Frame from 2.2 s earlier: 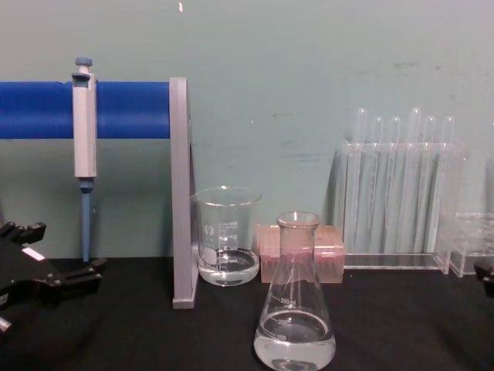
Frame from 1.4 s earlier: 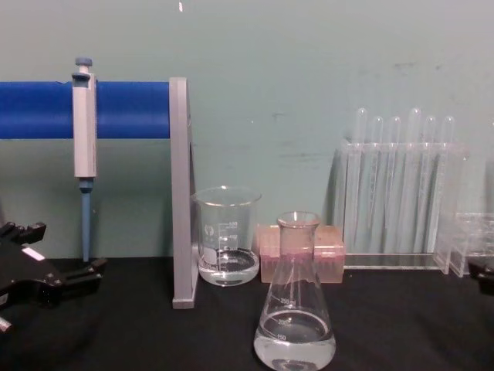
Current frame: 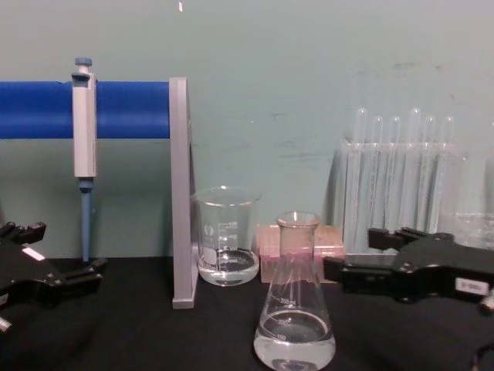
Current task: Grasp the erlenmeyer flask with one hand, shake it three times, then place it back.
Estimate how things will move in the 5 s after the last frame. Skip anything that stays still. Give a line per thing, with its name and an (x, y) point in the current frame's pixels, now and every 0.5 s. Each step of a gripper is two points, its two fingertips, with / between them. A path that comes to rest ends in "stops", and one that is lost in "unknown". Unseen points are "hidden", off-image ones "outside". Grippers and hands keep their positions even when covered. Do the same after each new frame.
glass erlenmeyer flask: (296, 294) (296, 294) (296, 294) (296, 294) (296, 294) (298, 290) (312, 263) (357, 207) (386, 207) (383, 208) (348, 215)
robot's right gripper: (328, 264)/(371, 235) (288, 257)/(332, 227) (268, 258)/(312, 229) (261, 257)/(305, 228) (266, 253)/(300, 231) (274, 248)/(294, 235) (289, 214)/(310, 203) (347, 146)/(370, 138) (377, 151)/(400, 143) (373, 151)/(395, 142) (337, 153)/(359, 143)

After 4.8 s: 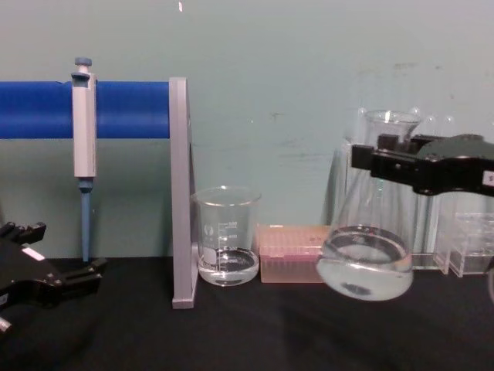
glass erlenmeyer flask: (372, 209) (311, 224) (278, 234) (264, 239) (250, 245) (304, 212) (360, 198) (396, 194) (375, 199) (312, 217) (261, 245)
robot's right gripper: (357, 152)/(379, 142) (293, 159)/(315, 147) (233, 178)/(255, 162) (199, 199)/(221, 179) (209, 187)/(231, 170) (291, 152)/(314, 141) (349, 146)/(373, 138) (388, 144)/(415, 137) (363, 148)/(389, 140) (291, 160)/(314, 149) (232, 186)/(253, 167)

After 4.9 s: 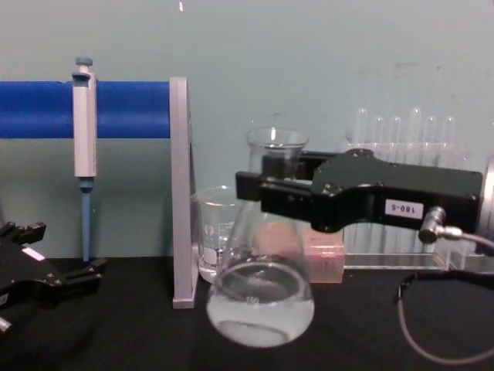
glass erlenmeyer flask: (264, 241) (250, 261) (236, 281) (281, 233) (327, 202) (370, 201) (391, 202) (393, 202) (387, 202) (356, 209) (334, 220)
robot's right gripper: (241, 179)/(263, 163) (213, 205)/(231, 180) (212, 212)/(227, 185) (254, 162)/(276, 148) (318, 148)/(343, 140) (359, 152)/(386, 145) (380, 154)/(407, 148) (379, 154)/(406, 148) (373, 154)/(399, 148) (341, 157)/(366, 149) (315, 167)/(337, 155)

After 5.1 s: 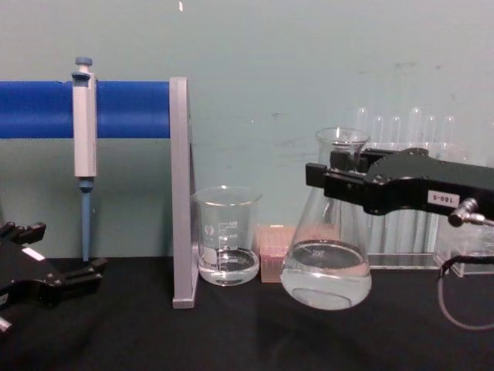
glass erlenmeyer flask: (330, 222) (335, 236) (340, 256) (344, 278) (348, 295) (353, 306) (356, 313) stops
robot's right gripper: (311, 169)/(333, 156) (316, 182)/(336, 168) (324, 202)/(343, 188) (323, 229)/(341, 214) (325, 250)/(343, 234) (330, 262)/(348, 246) (334, 266)/(351, 251) (333, 268)/(352, 252) (324, 277)/(361, 245) (327, 275)/(366, 242) (362, 285)/(395, 249)

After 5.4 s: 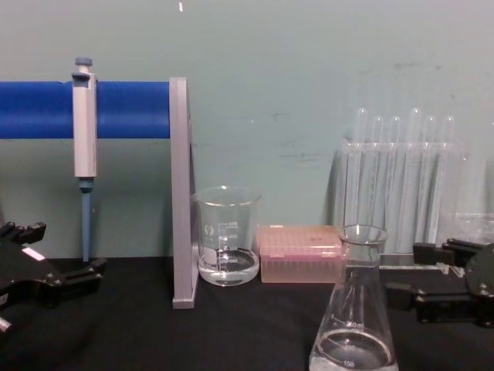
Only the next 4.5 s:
robot's right gripper: (388, 290)/(415, 250) (410, 279)/(434, 238) (425, 224)/(457, 196) (423, 208)/(474, 195) (419, 256)/(475, 243) (420, 268)/(476, 255) stops

